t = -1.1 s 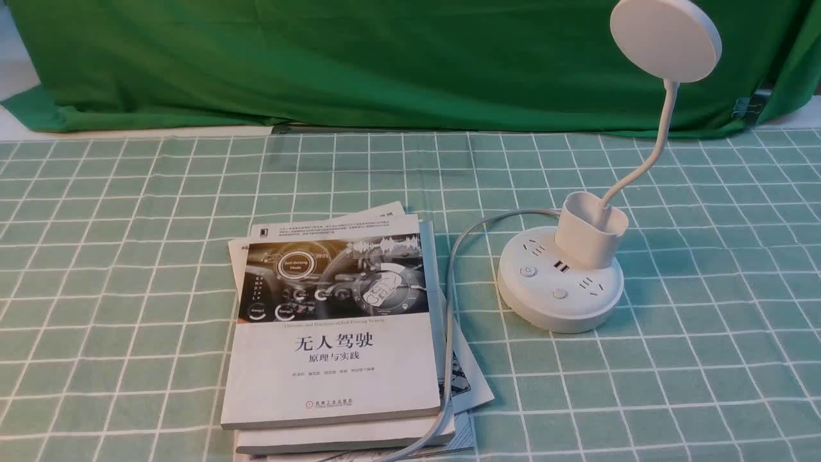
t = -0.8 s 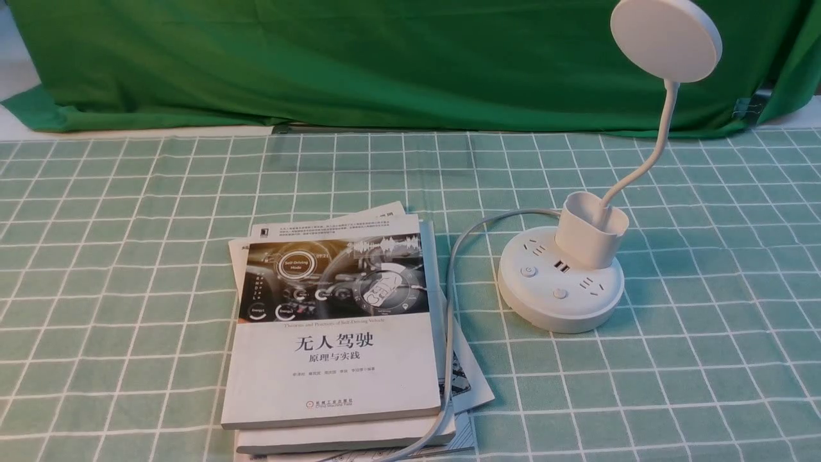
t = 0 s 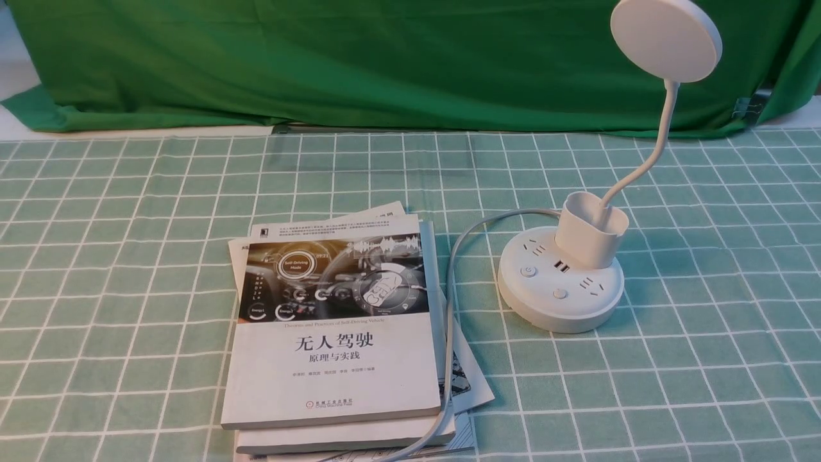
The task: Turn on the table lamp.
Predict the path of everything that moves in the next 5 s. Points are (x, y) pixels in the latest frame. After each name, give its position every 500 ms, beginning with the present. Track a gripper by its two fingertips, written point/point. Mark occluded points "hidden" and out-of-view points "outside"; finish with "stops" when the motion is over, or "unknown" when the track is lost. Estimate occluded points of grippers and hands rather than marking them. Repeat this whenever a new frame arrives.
robot's right gripper: outside outside outside outside outside (637, 275)/(640, 274) (597, 304)/(599, 304) (565, 273)/(567, 273) (559, 282)/(561, 281) (558, 287)/(560, 286) (561, 288)/(564, 287)

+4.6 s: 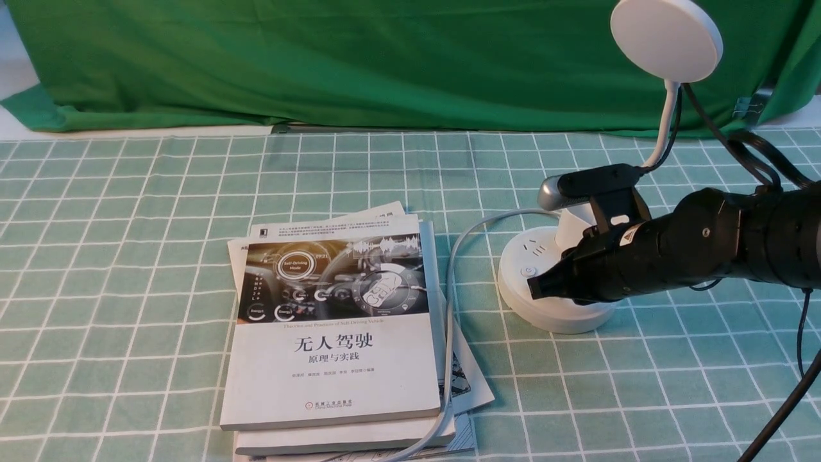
robot's right gripper: (556, 290)/(559, 290) (575, 257)/(578, 256) (657, 239)/(661, 237) outside outside outside outside stops

